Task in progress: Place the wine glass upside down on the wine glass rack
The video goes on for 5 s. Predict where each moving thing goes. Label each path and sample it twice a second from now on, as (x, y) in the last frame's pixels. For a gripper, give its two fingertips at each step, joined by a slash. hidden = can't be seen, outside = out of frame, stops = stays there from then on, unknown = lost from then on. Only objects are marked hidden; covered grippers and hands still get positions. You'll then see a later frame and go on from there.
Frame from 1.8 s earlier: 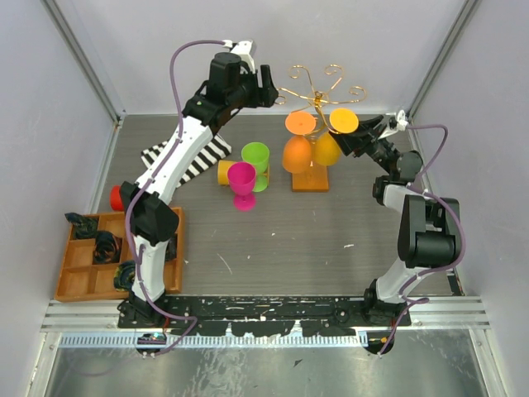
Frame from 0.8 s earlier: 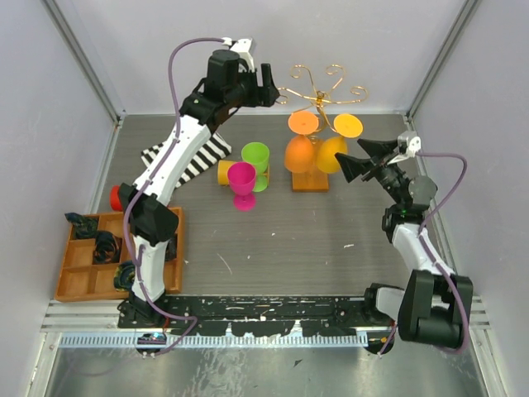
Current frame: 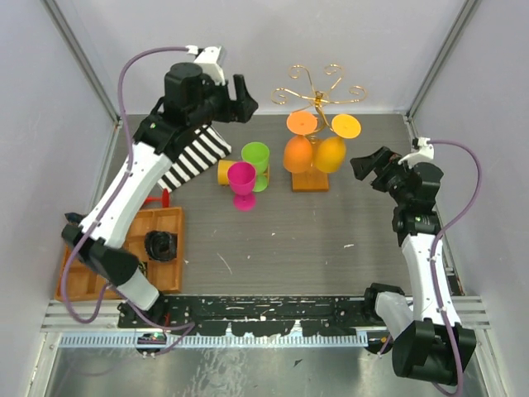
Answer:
yellow wine glass: (336, 146) (336, 146) (336, 146) (336, 146) (336, 146) (336, 146) (336, 146) (335, 147) (335, 152) (336, 159) (331, 159)
orange wine glass: (299, 145) (299, 145) (299, 145) (299, 145) (299, 145) (299, 145) (299, 145) (298, 144) (301, 141) (307, 136) (309, 132)
gold wire rack with wooden base: (315, 135) (315, 135) (315, 135) (315, 135) (315, 135) (315, 135) (315, 135) (316, 136) (325, 137) (342, 139) (347, 140)
robot's left gripper: (232, 101)/(257, 103) (194, 158)/(219, 162) (183, 190)/(208, 195) (183, 209)/(207, 215) (177, 212)/(202, 217) (173, 217)/(198, 221) stops
robot's right gripper: (353, 160)/(376, 169) (348, 182)/(369, 193) (357, 191)/(383, 202) (372, 152)/(398, 156) (339, 91)/(357, 89) (308, 87)/(321, 82) (313, 92)/(322, 89) (317, 95)/(322, 94) (330, 98)/(334, 98) (350, 103)/(355, 104) (355, 104)/(360, 106)

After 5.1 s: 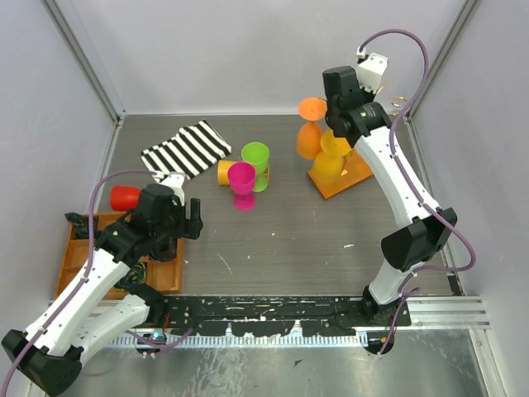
yellow wine glass: (331, 159) (337, 157) (340, 155) (337, 152) (336, 151) (335, 149) (338, 149) (338, 150) (339, 150) (339, 150) (334, 148)
orange wine glass: (311, 131) (318, 128) (321, 126) (319, 125) (318, 124) stops
robot's right gripper: (359, 105)/(364, 107) (371, 108)/(375, 110) (369, 103)/(377, 107) (370, 84)/(389, 93) (368, 93)/(399, 90) (369, 101)/(392, 96) (368, 101)/(390, 96) (367, 92)/(387, 86) (361, 99)/(375, 95) (356, 101)/(365, 98) (359, 98)/(363, 97)

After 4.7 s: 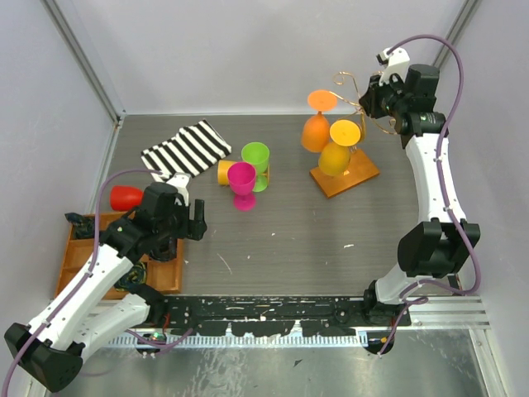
yellow wine glass: (339, 150) (330, 147) (322, 149) (307, 150) (292, 151) stops
orange wine glass: (317, 123) (315, 120) (309, 121) (298, 121) (288, 122) stops
gold wire rack with wooden base: (354, 140) (353, 141) (348, 143) (338, 144) (327, 146) stops
robot's left gripper: (181, 222)/(205, 226) (181, 222)/(205, 226) (181, 222)/(205, 226) (181, 222)/(205, 226) (181, 222)/(206, 226) (181, 222)/(205, 226) (172, 212)/(199, 216) (198, 179)/(222, 180) (214, 167)/(230, 167) (221, 170)/(230, 170) (227, 170)/(228, 170)
robot's right gripper: (361, 100)/(365, 99) (357, 97)/(361, 97) (351, 104)/(355, 104) (342, 110)/(346, 111) (334, 107)/(338, 108) (331, 96)/(345, 101) (342, 91)/(367, 97) (360, 147)/(384, 150) (348, 186)/(370, 188) (341, 200)/(360, 202) (340, 202)/(359, 204)

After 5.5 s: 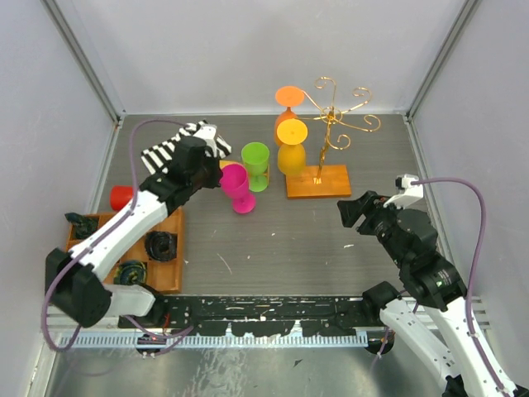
pink wine glass: (237, 187) (226, 209) (241, 220) (256, 224) (259, 221) (260, 220) (270, 208) (273, 216) (272, 235) (269, 257) (267, 277)
robot's left gripper: (221, 173)/(221, 173) (206, 196)/(206, 196) (213, 209)/(213, 209) (232, 212)/(232, 212) (237, 211)/(237, 211) (238, 210)/(238, 210) (227, 208)/(240, 212) (215, 202)/(234, 214) (214, 200)/(233, 223) (236, 213)/(242, 238) (256, 224)/(257, 244)
robot's right gripper: (340, 202)/(360, 205) (323, 203)/(348, 206) (303, 214)/(322, 220) (295, 223)/(305, 228) (285, 229)/(292, 232) (284, 232)/(285, 232) (298, 218)/(298, 218) (311, 209)/(312, 209) (299, 224)/(299, 223) (283, 238)/(283, 237) (281, 233)/(281, 233)

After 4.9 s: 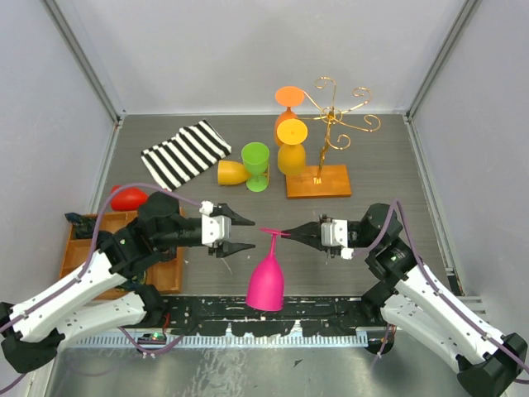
pink wine glass: (267, 277) (267, 277) (276, 278) (277, 261) (276, 249) (281, 244) (291, 240) (298, 239) (300, 235) stops
robot's left gripper: (255, 225)/(256, 245) (262, 222)/(262, 237) (265, 232)/(265, 232) (257, 219)/(257, 219) (256, 212)/(256, 212) (259, 208)/(259, 208) (275, 203)/(275, 203) (282, 203)/(282, 203) (282, 199)/(282, 199) (281, 199)/(281, 199) (275, 187)/(278, 201)
robot's right gripper: (282, 234)/(281, 233) (280, 233)/(280, 233) (280, 234)/(280, 232) (289, 225)/(293, 212) (291, 223)/(301, 217) (293, 222)/(311, 216) (290, 219)/(300, 212) (287, 215)/(289, 213) (287, 216)/(292, 212) (290, 212)/(290, 212) (291, 211)/(292, 210)

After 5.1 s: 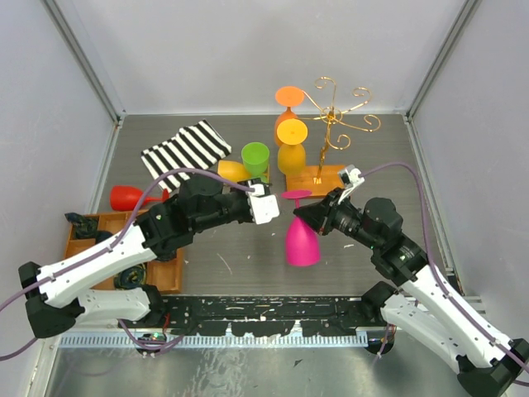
pink wine glass: (302, 235) (312, 236) (317, 238) (325, 238) (328, 242) (330, 244) (331, 245) (331, 246) (332, 246) (333, 241) (337, 228)
robot's left gripper: (271, 186)/(275, 201) (245, 212)/(256, 235) (234, 213)/(256, 234) (255, 139)/(286, 159) (301, 101)/(329, 121) (318, 100)/(340, 113) (318, 102)/(336, 111) (327, 106)/(335, 110) (332, 109)/(332, 109) (326, 114)/(326, 114) (325, 119)/(325, 119)
robot's right gripper: (297, 209)/(298, 209) (310, 211)/(311, 211) (314, 213)/(316, 212) (324, 213)/(326, 213) (329, 217)/(331, 216) (330, 219)/(332, 219) (333, 221)/(334, 221) (333, 222)/(335, 222) (333, 222)/(335, 222) (336, 217)/(337, 217) (343, 206)/(344, 206)

